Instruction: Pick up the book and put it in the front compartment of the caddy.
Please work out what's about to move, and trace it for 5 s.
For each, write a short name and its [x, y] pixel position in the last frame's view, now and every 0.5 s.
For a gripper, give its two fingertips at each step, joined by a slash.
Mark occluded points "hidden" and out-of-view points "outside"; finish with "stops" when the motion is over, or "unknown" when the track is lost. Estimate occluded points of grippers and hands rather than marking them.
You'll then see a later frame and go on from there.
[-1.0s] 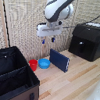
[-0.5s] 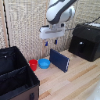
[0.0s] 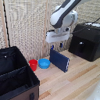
dark blue book: [59, 60] [59, 60] [59, 60] [59, 60] [59, 58] [60, 52] [63, 42] [65, 36] [63, 34] [64, 29] [66, 26]
gripper: [61, 47]/[54, 48] [62, 51]/[54, 52] [61, 55]/[54, 57] [60, 56]/[54, 58] [58, 56]/[56, 56] [60, 48]/[58, 48] [64, 38]/[62, 38] [67, 32]/[65, 32] [67, 30]/[64, 30] [68, 25]/[66, 24] [71, 22]/[69, 21]

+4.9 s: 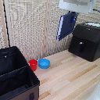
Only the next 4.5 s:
dark blue book: [67, 26] [61, 26] [53, 28] [45, 33] [36, 40] [26, 48] [17, 57] [16, 62] [14, 66] [12, 70]
gripper: [72, 22]/[69, 22] [67, 22]/[64, 21] [59, 24]/[57, 23] [52, 29]/[50, 28] [44, 35]/[42, 34] [36, 42]/[34, 41] [29, 50]/[27, 48] [23, 59]/[21, 57] [22, 61]/[20, 59] [22, 61]/[19, 60]

